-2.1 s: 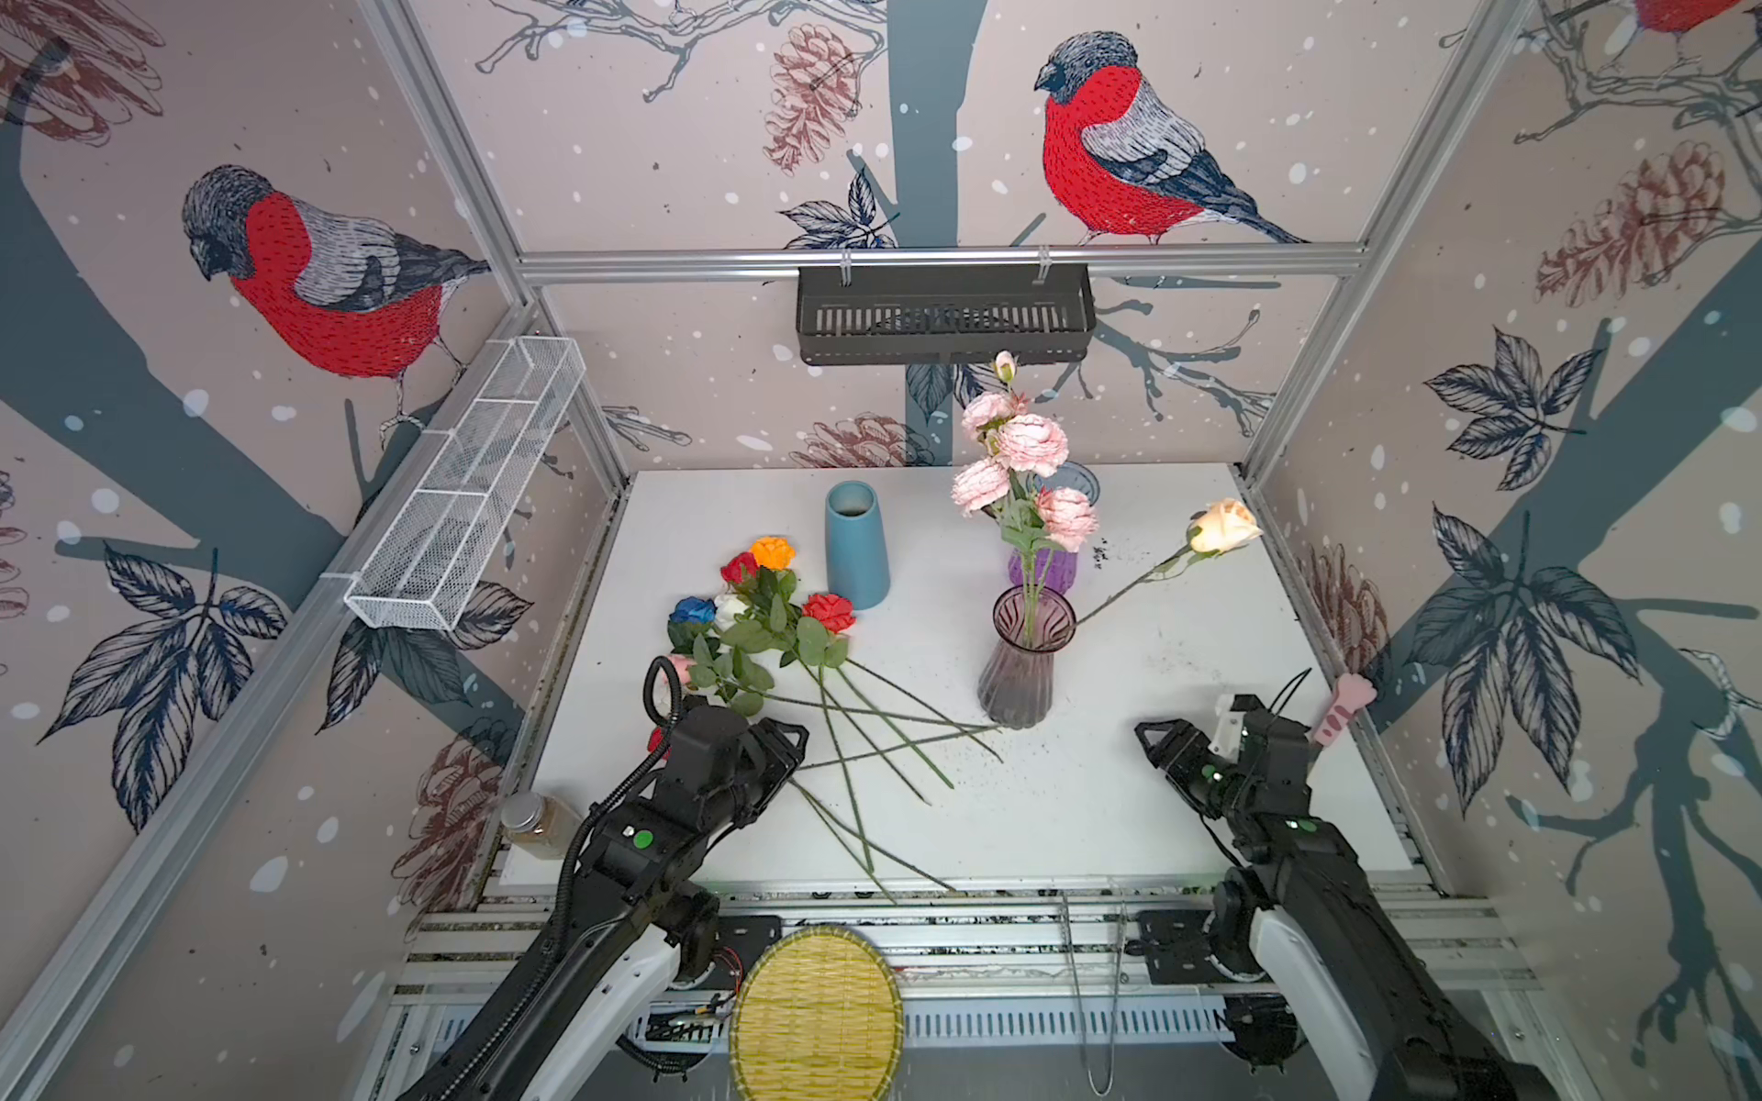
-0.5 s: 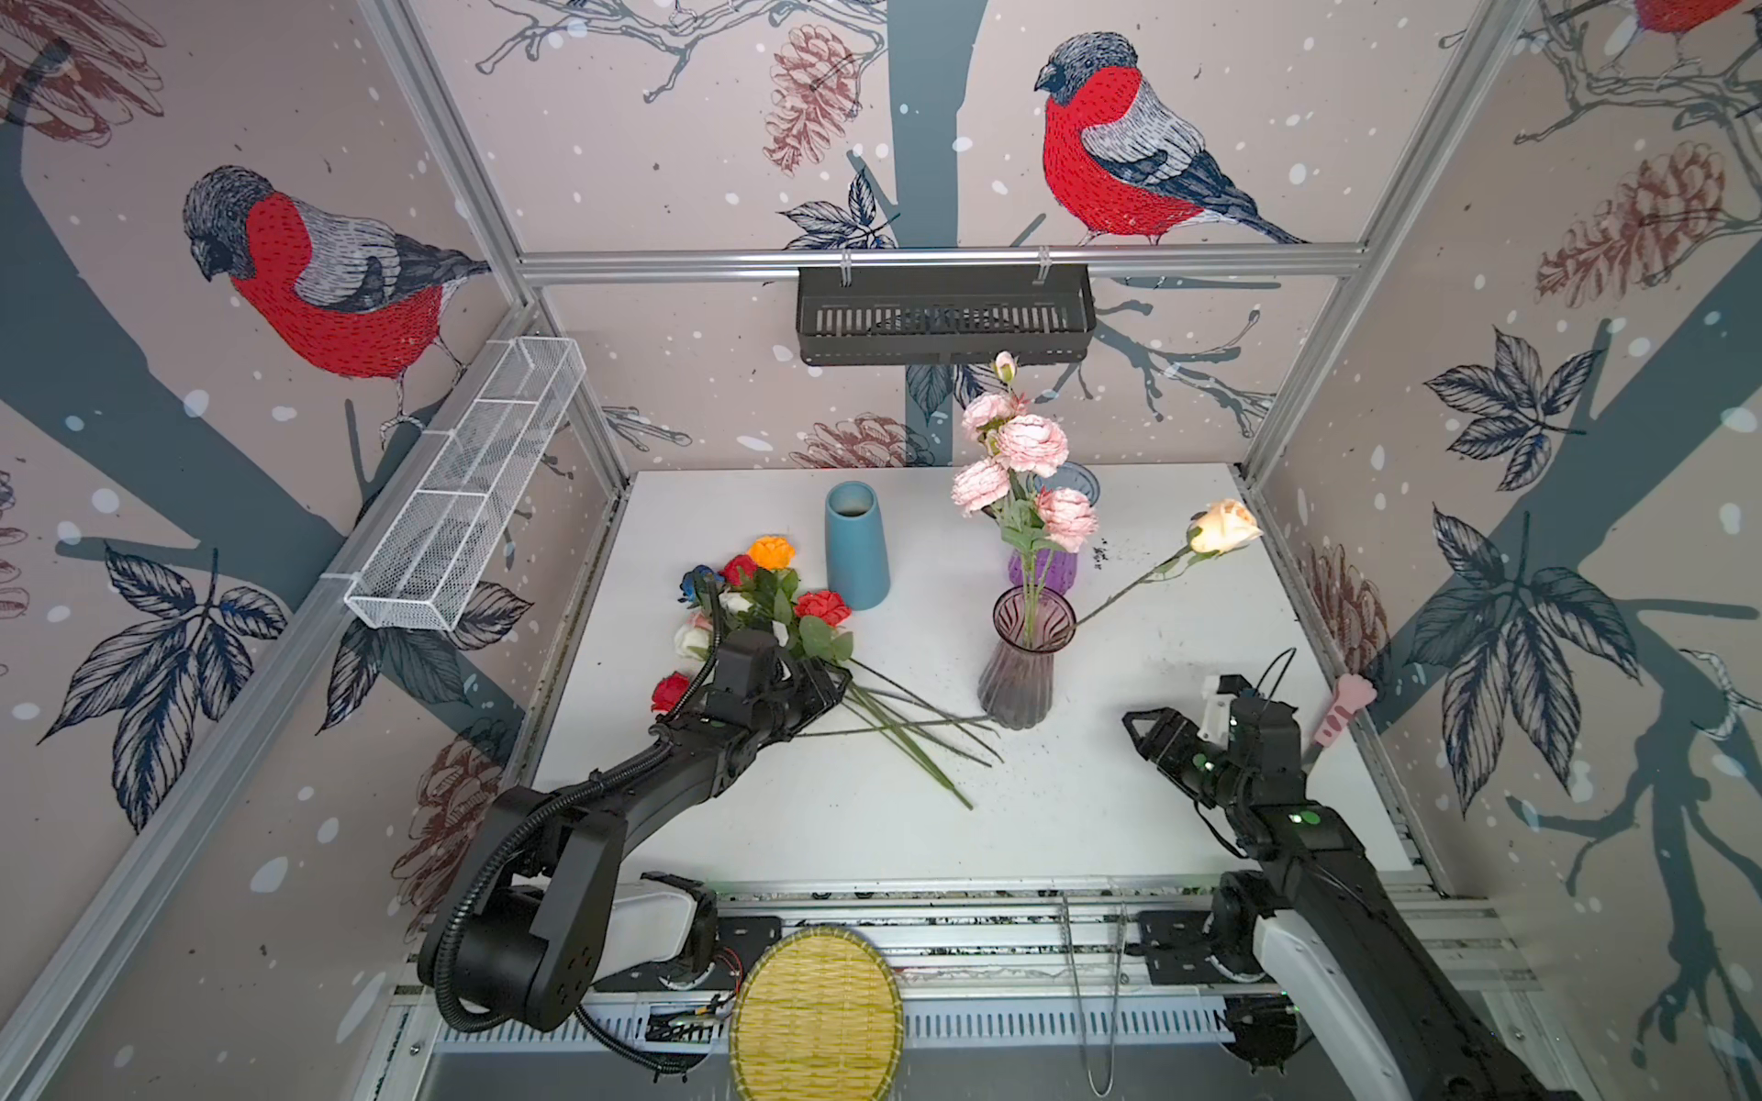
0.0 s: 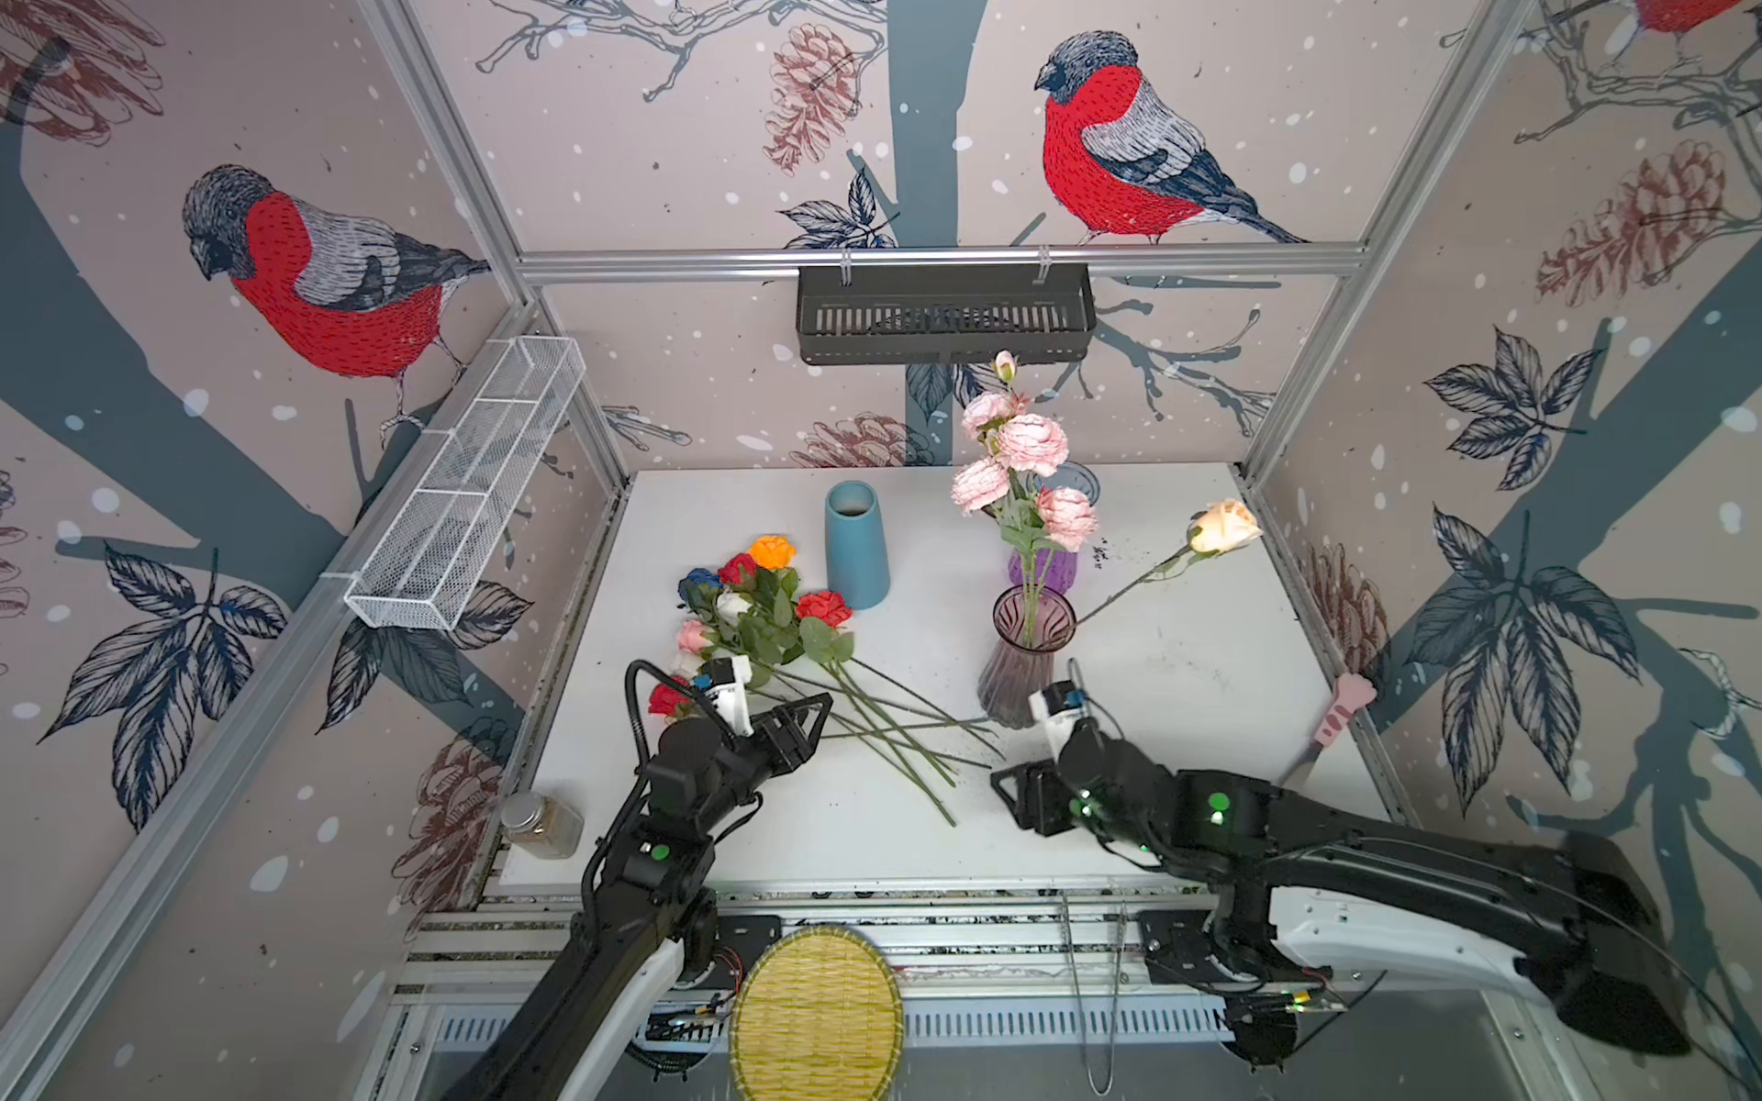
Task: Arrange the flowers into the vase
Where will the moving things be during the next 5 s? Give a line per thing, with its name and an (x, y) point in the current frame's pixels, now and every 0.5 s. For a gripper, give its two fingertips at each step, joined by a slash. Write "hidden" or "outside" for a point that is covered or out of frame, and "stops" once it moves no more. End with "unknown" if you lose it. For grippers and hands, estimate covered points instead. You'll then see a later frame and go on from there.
blue rose: (793, 669) (793, 669) (793, 669) (793, 669) (796, 663) (832, 535) (870, 501) (774, 562) (782, 556) (768, 558) (755, 560)
robot's left gripper: (806, 707)/(829, 699) (774, 701)/(797, 692) (768, 707)/(792, 692) (767, 707)/(791, 692) (767, 708)/(790, 692) (770, 699)/(792, 688) (791, 684)/(814, 686) (839, 649)/(844, 681) (845, 630)/(847, 661) (845, 607)/(845, 616) (851, 599)/(852, 601)
robot's right gripper: (988, 782)/(1028, 771) (843, 748)/(866, 735) (838, 738)/(858, 724) (846, 744)/(853, 738) (843, 721)/(845, 719) (894, 651)/(898, 649) (978, 702)/(980, 698) (927, 741)/(929, 736) (931, 743)/(933, 738) (948, 754)/(950, 749) (991, 761)/(1038, 677)

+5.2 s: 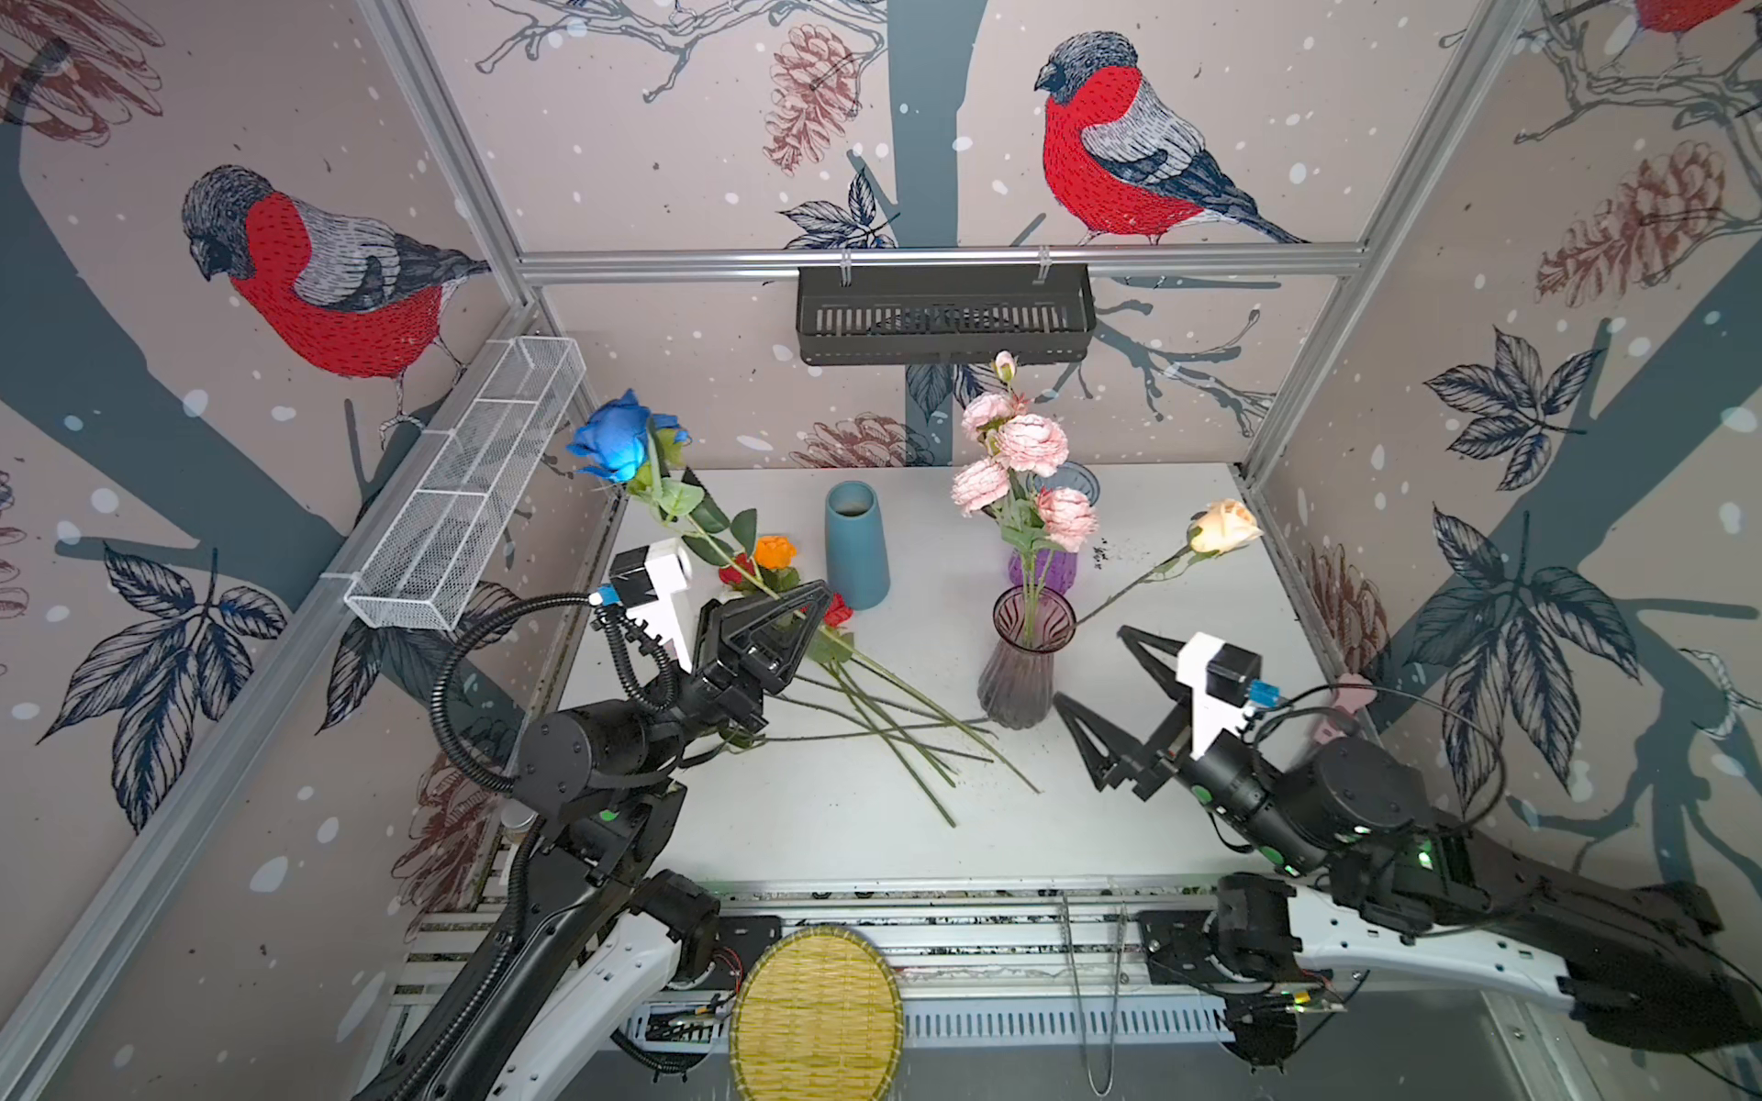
blue rose: (749, 562) (737, 542) (783, 525) (841, 392) (970, 356) (1045, 410) (1086, 452) (1105, 497) (1124, 508) stops
robot's left gripper: (825, 586)/(825, 588) (821, 550)/(823, 553) (849, 545)/(851, 546) (904, 433)/(906, 434) (1007, 408)/(1010, 410) (1066, 451)/(1068, 453) (1094, 493)/(1096, 495) (1072, 464)/(1127, 531) (890, 566)/(955, 625) (743, 653)/(817, 680) (710, 687)/(781, 698)
robot's right gripper: (1056, 693)/(1120, 630) (1016, 777)/(1068, 722) (1003, 841)/(1051, 773) (1000, 857)/(1044, 785) (995, 871)/(1033, 792) (994, 870)/(1033, 791) (995, 870)/(1034, 791) (997, 869)/(1035, 789) (1022, 788)/(1077, 726) (969, 607)/(1021, 562) (964, 634)/(1008, 595)

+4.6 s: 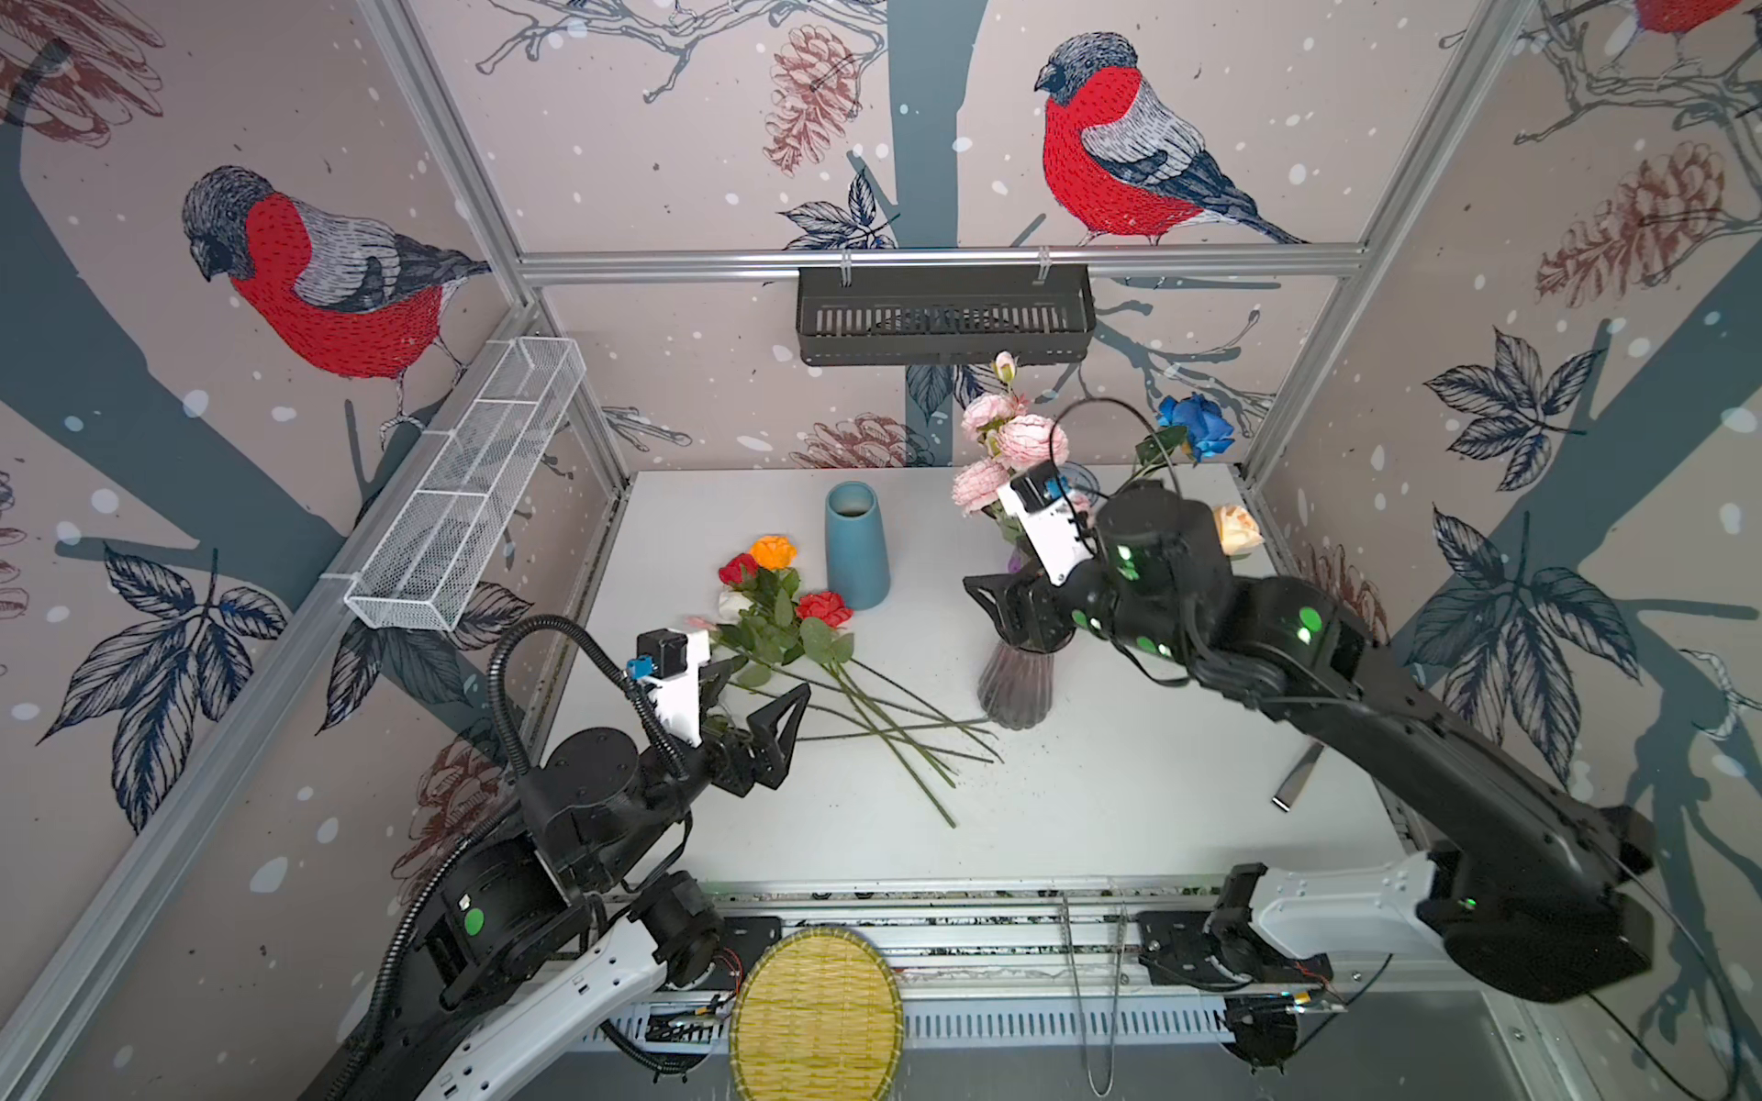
blue rose: (1126, 506) (1126, 506) (1126, 506) (1179, 541) (1291, 539) (1307, 488) (1318, 509) (1348, 522) (1345, 516) (1332, 508) (1358, 471)
smoky pink ribbed glass vase: (1024, 658) (1024, 658) (1024, 658) (1024, 653) (1092, 613) (1145, 563) (1189, 520) (1206, 523) stops
pink multi-bloom flower spray: (1024, 495) (1024, 495) (1024, 495) (1049, 491) (1178, 459) (1237, 427) (1280, 393) (1324, 418) (1324, 420) (1313, 412) (1293, 397)
peach rose: (1162, 570) (1162, 570) (1162, 570) (1180, 588) (1281, 587) (1290, 536) (1292, 519) (1312, 517) (1311, 511) (1304, 503) (1320, 466)
robot's left gripper: (734, 664)/(807, 688) (712, 685)/(783, 695) (725, 686)/(795, 697) (725, 686)/(796, 697) (736, 688)/(808, 698) (749, 689)/(821, 699) (767, 691)/(837, 705) stops
robot's right gripper: (965, 586)/(1016, 545) (968, 635)/(1008, 599) (999, 650)/(1021, 628) (1015, 647)/(1022, 641) (1087, 595)/(1095, 590) (1138, 557)/(1145, 553) (1170, 498)/(1177, 494) (1196, 511)/(1203, 507) (1193, 509)/(1200, 506) (1183, 513)/(1200, 504) (1164, 502)/(1205, 481)

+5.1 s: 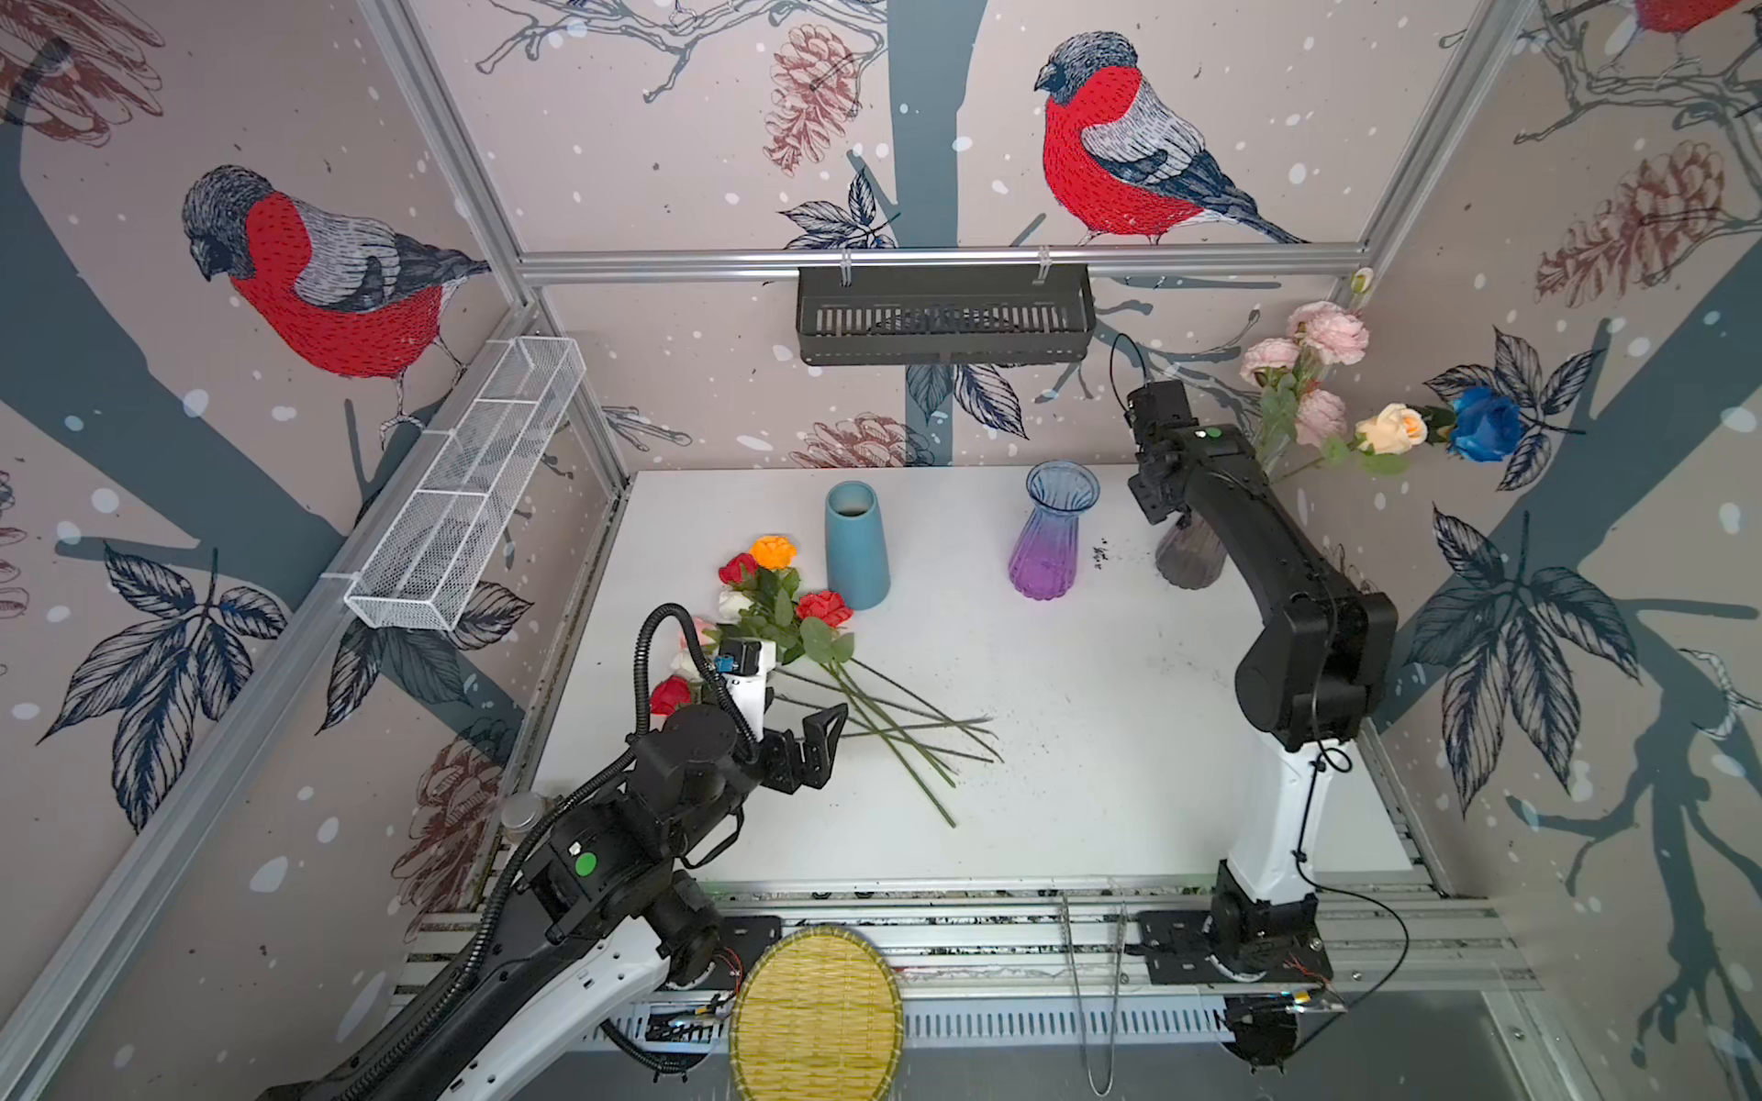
blue-purple glass vase: (1052, 531) (1052, 531) (1052, 531) (1065, 553) (1032, 647) stops
robot's left gripper: (776, 692)/(845, 709) (771, 690)/(841, 706) (746, 682)/(817, 694) (731, 680)/(804, 687) (725, 679)/(798, 687) (725, 679)/(797, 687) (727, 679)/(800, 686) (780, 656)/(851, 666) (785, 738)/(817, 700) (770, 725)/(778, 703) (785, 736)/(794, 719)
robot's right gripper: (1160, 502)/(1203, 480) (1131, 443)/(1180, 433) (1066, 482)/(1101, 489) (1085, 527)/(1092, 530) (1066, 631)/(1073, 635) (1053, 623)/(1065, 632) (1102, 561)/(1122, 578) (1140, 681)/(1154, 692) (1098, 728)/(1111, 731) stops

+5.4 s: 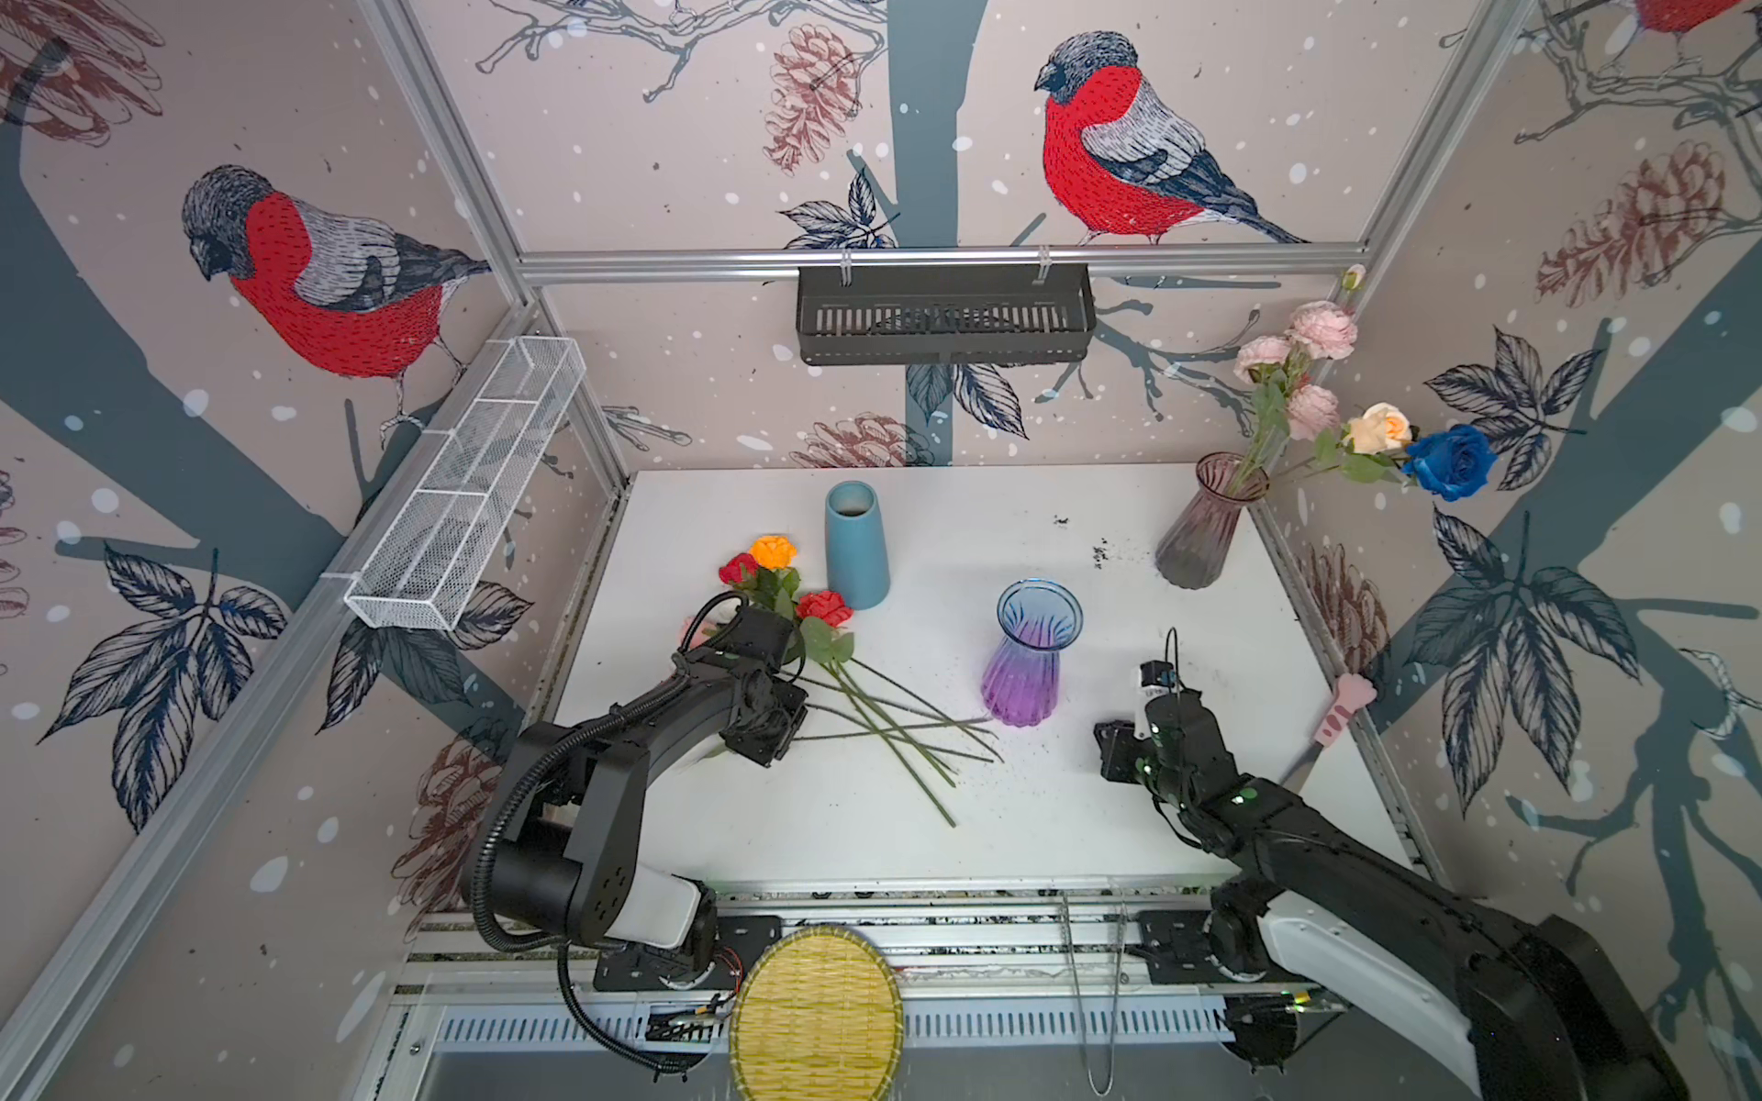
white rose: (801, 699) (801, 704) (801, 710) (801, 716) (801, 716) (801, 716) (804, 713) (804, 566) (833, 428) (938, 447) (1033, 497)
robot's left gripper: (785, 748)/(795, 730) (787, 738)/(789, 736) (762, 670)/(763, 668) (765, 709)/(779, 681) (755, 683)/(769, 663) (763, 696)/(778, 678) (767, 685)/(769, 683) (745, 565)/(747, 562) (816, 386)/(817, 384) (1008, 391)/(1012, 392) (1063, 418)/(1129, 450)

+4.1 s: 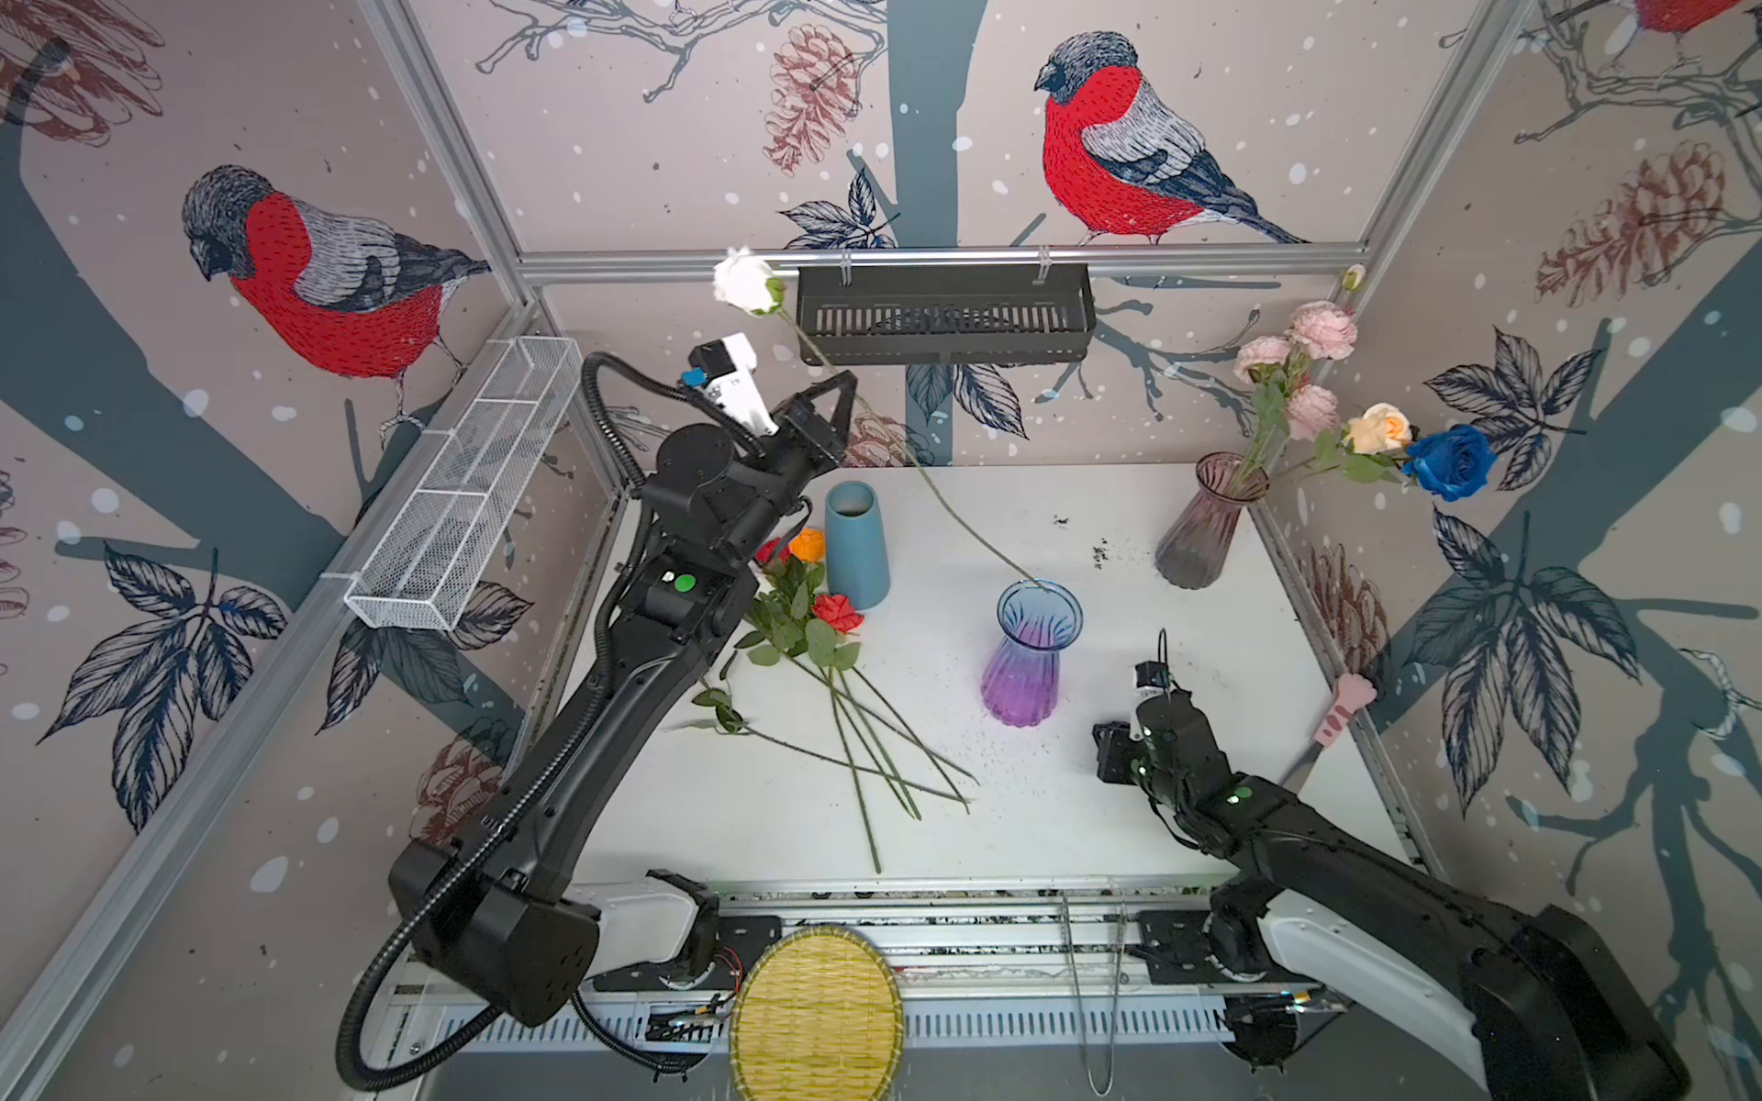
white rose: (862, 407) (957, 457) (1052, 507) (1075, 511) stops
robot's left gripper: (852, 377)/(854, 375) (1038, 405)/(1043, 407) (1050, 436)/(1131, 478) (846, 571)/(915, 581) (812, 659)/(853, 641) (794, 667)/(826, 642) (802, 680)/(819, 658) (818, 686)/(828, 667) (805, 672)/(813, 654) (807, 669)/(807, 666) (806, 648)/(807, 645)
robot's right gripper: (1094, 730)/(1106, 731) (1094, 728)/(1106, 730) (1093, 729)/(1106, 730) (1079, 735)/(1094, 735) (1062, 740)/(1078, 739) stops

